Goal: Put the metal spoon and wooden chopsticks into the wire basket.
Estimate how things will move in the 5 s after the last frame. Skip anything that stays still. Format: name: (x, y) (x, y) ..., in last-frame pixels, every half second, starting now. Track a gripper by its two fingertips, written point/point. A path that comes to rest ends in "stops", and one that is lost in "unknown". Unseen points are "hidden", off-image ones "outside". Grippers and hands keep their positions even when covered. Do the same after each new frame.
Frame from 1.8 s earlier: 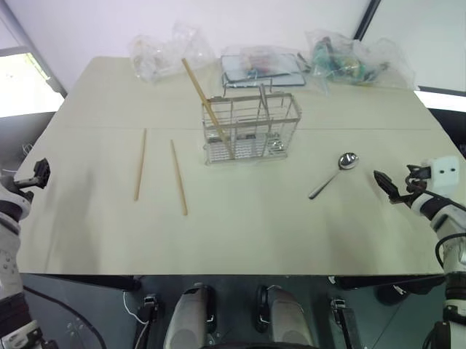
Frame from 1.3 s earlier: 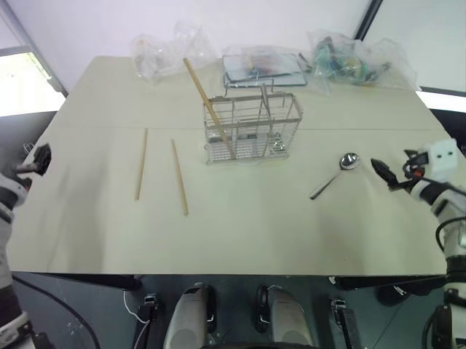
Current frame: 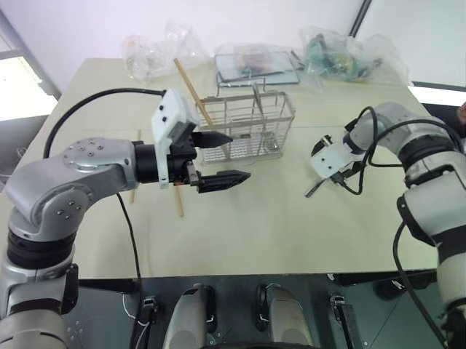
metal spoon: (335, 175) (331, 176) (310, 158) (280, 99) (266, 79) (265, 118) (268, 118) stops
wooden chopstick: (141, 164) (141, 164) (141, 164) (141, 164) (141, 164) (141, 164) (141, 164) (141, 164) (133, 138) (123, 105) (167, 21)
left gripper: (251, 174)/(233, 140) (249, 169)/(230, 134) (241, 155)/(220, 121) (229, 136)/(207, 104) (228, 126)/(205, 93) (214, 119)/(188, 90) (179, 135)/(151, 120) (144, 151)/(113, 151) (135, 127)/(114, 127) (120, 89)/(112, 90) (157, 0)/(152, 0)
right gripper: (313, 155)/(336, 177) (320, 162)/(334, 177) (311, 159)/(314, 159) (277, 108)/(279, 103) (261, 75)/(269, 64) (263, 95)/(278, 72) (279, 113)/(285, 84) (296, 131)/(293, 95) (297, 128)/(297, 95) (298, 123)/(301, 93) (301, 116)/(306, 91)

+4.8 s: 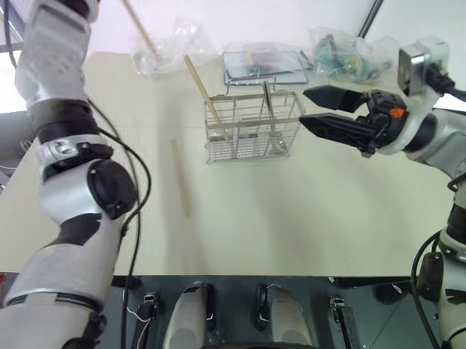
wooden chopstick: (128, 6) (207, 43) (216, 73) (223, 82) (225, 84) (226, 84) (228, 84) stops
wooden chopstick: (179, 177) (179, 177) (179, 177) (179, 177) (179, 177) (179, 177) (165, 128) (147, 68) (154, 7) (219, 60) (224, 84)
left gripper: (114, 0)/(108, 0) (204, 9)/(198, 9) (214, 37)/(200, 38) (206, 6)/(170, 6) (184, 58)/(146, 59) (181, 154)/(149, 157) (164, 111)/(142, 112) (139, 49)/(127, 50) (143, 0)/(138, 0) (224, 2)/(212, 2) (234, 10)/(196, 9)
right gripper: (299, 119)/(303, 92) (305, 112)/(312, 89) (311, 108)/(321, 88) (306, 108)/(316, 90) (303, 116)/(312, 95) (299, 129)/(307, 105) (300, 125)/(309, 102) (301, 121)/(310, 98) (301, 118)/(311, 95) (308, 116)/(319, 96) (311, 115)/(323, 96)

